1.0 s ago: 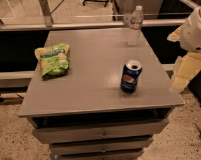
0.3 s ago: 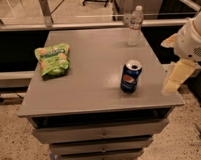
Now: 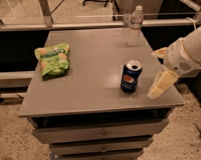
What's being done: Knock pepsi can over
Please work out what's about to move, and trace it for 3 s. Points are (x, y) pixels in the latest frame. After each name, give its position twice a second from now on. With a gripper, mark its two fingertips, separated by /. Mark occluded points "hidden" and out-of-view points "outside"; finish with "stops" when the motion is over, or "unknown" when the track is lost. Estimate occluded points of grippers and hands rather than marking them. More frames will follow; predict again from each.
blue pepsi can: (131, 77) (131, 77) (129, 76) (119, 69) (112, 61) stops
robot gripper: (151, 96)/(152, 54) (141, 92)/(146, 54) (126, 86)/(133, 51) (106, 76)/(115, 43) (95, 70)/(106, 37) (115, 72)/(125, 38) (134, 73)/(144, 39)

